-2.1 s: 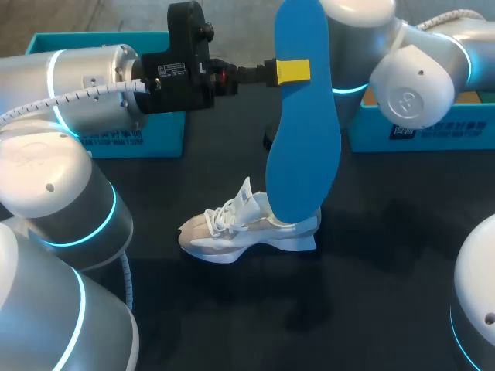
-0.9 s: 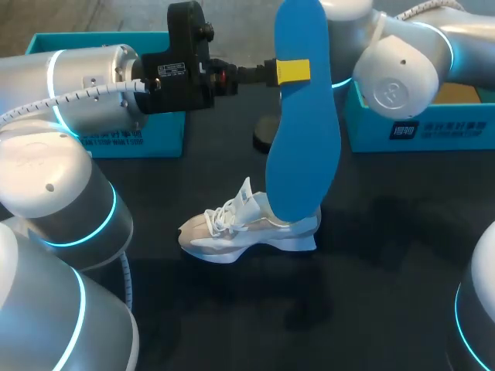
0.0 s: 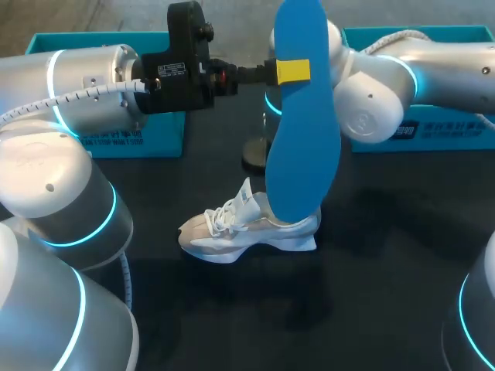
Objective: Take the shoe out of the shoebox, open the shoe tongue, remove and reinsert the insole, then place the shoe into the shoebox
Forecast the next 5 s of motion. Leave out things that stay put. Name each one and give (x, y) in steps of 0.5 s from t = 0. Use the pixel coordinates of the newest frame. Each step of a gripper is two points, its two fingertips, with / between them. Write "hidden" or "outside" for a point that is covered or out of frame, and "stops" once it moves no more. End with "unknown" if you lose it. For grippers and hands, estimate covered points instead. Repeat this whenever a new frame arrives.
white and beige sneaker: (251, 226) (251, 226) (250, 219) (248, 199) (260, 183) (268, 183) (271, 188) (274, 191) (267, 199) stops
robot's right gripper: (282, 218)/(282, 186) (280, 219)/(280, 200) (282, 212)/(282, 210) (281, 198)/(282, 197) (293, 193)/(295, 193) (293, 202)/(295, 202) (292, 209)/(294, 209) (293, 213)/(294, 214) (285, 221)/(287, 221) (273, 219)/(293, 222) (274, 198)/(311, 202)

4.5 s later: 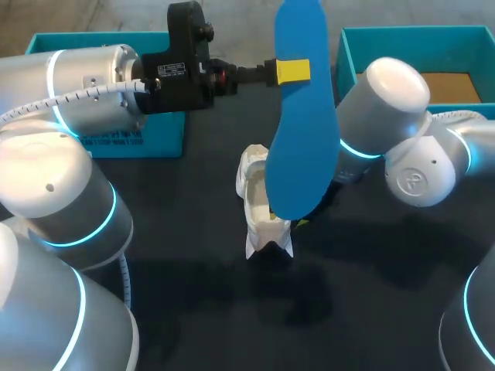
blue and black insole: (304, 113) (304, 113) (304, 113) (304, 113) (304, 113) (304, 113) (304, 113) (304, 113) (300, 112) (290, 112) (274, 115)
robot's left gripper: (309, 68)/(309, 68) (309, 68)/(309, 68) (309, 68)/(309, 68) (309, 68)/(309, 68) (309, 68)/(309, 68) (309, 68)/(309, 68) (309, 68)/(309, 68) (309, 68)/(309, 68) (309, 68)/(309, 68) (293, 89)/(293, 90) (273, 101)/(272, 103)
robot's right gripper: (273, 219)/(293, 222) (274, 198)/(311, 202) (277, 197)/(314, 202) (275, 184)/(311, 193) (278, 153)/(308, 168) (296, 123)/(313, 146) (304, 102)/(312, 133) (309, 90)/(309, 124) stops

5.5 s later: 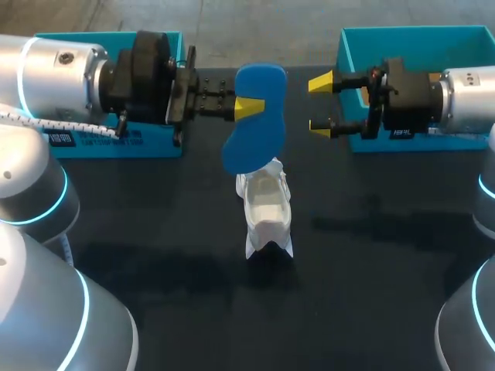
blue and black insole: (257, 119) (256, 120) (261, 112) (259, 115) (257, 118) (258, 110) (268, 121) (278, 129) (280, 124) (283, 126) (283, 130)
robot's left gripper: (264, 100)/(264, 103) (264, 103)/(263, 105) (264, 100)/(263, 103) (264, 99)/(264, 102) (261, 120)/(261, 122) (261, 128)/(260, 129) (274, 144)/(274, 144) (289, 145)/(288, 146) (289, 145)/(288, 146) (284, 135)/(272, 152) (268, 118)/(244, 147)
robot's right gripper: (308, 89)/(309, 123) (308, 89)/(309, 123) (308, 89)/(309, 123) (308, 89)/(309, 123) (308, 89)/(309, 123) (309, 89)/(310, 123) (299, 89)/(299, 124) (287, 101)/(287, 118) (286, 111)/(286, 113) (290, 115)/(290, 117) (290, 122)/(291, 123)

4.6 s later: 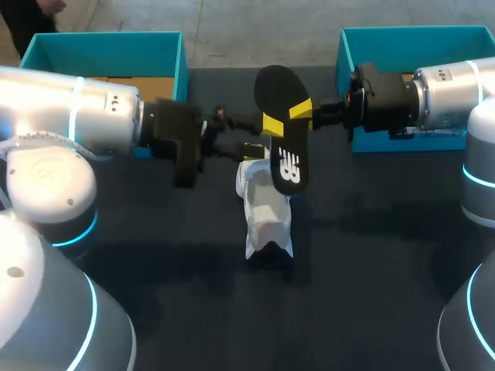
blue and black insole: (284, 127) (283, 131) (281, 135) (280, 139) (279, 140) (281, 139) (284, 138) (286, 138) stops
robot's left gripper: (281, 131)/(266, 152) (266, 114)/(240, 144) (262, 100)/(225, 133) (262, 88)/(217, 113) (278, 82)/(228, 98) (290, 82)/(238, 91) (297, 80)/(245, 88) (297, 81)/(246, 90) (300, 79)/(248, 89) (299, 75)/(249, 90) (288, 82)/(245, 105)
robot's right gripper: (290, 116)/(290, 118) (290, 123)/(290, 125) (288, 127)/(288, 129) (285, 129)/(285, 130) (284, 130)/(285, 132) (286, 127)/(286, 128) (290, 127)/(291, 129) stops

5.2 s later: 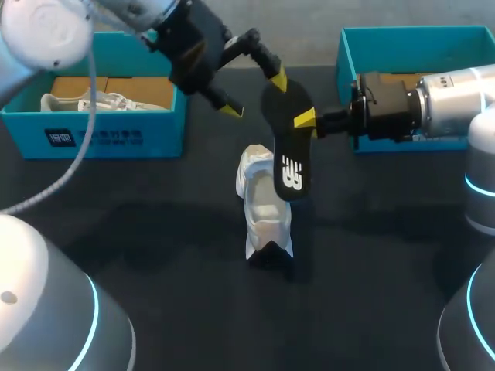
blue and black insole: (289, 137) (289, 136) (286, 136) (280, 138) (272, 139) (271, 139) (271, 139) (270, 145) (261, 161) (252, 187) (251, 205)
robot's left gripper: (282, 89)/(243, 112) (257, 97)/(230, 124) (255, 97)/(240, 130) (260, 94)/(258, 129) (274, 90)/(276, 125) (277, 103)/(278, 116) (276, 111)/(276, 119) (275, 121)/(275, 123) (268, 138)/(268, 141) (260, 163)/(260, 166) (260, 182)/(260, 185)
robot's right gripper: (295, 125)/(295, 127) (300, 123)/(300, 125) (291, 122)/(291, 124) (285, 124)/(285, 126) (278, 127)/(278, 128) (276, 128)/(276, 129) (276, 127)/(276, 129) (277, 125)/(279, 134) (292, 116)/(299, 151) (299, 123)/(310, 158) (305, 140)/(318, 168)

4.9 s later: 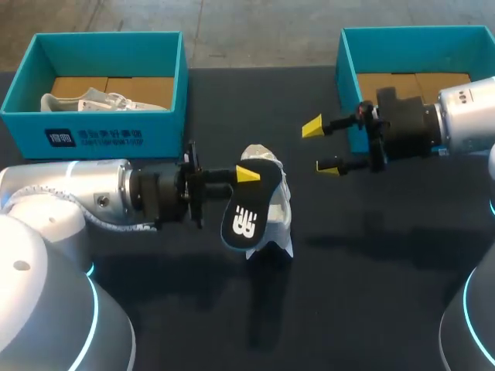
blue and black insole: (251, 203) (251, 211) (251, 211) (251, 211) (251, 211) (243, 211) (239, 207) (241, 205) (244, 208) (246, 210) (252, 208)
robot's left gripper: (259, 179)/(259, 182) (260, 187)/(260, 191) (260, 187)/(260, 191) (260, 187)/(260, 191) (260, 187)/(260, 191) (254, 193)/(254, 196) (254, 189)/(254, 192) (252, 190)/(252, 193) (257, 193)/(257, 196) (261, 198)/(261, 201) (266, 199)/(267, 202)
robot's right gripper: (303, 135)/(316, 165) (308, 154)/(324, 180) (308, 154)/(323, 179) (308, 154)/(324, 179) (309, 168)/(328, 186) (314, 198)/(334, 200) (313, 202)/(332, 204) (308, 218)/(331, 207) (299, 222)/(320, 205) (302, 228)/(322, 210) (306, 238)/(326, 219)

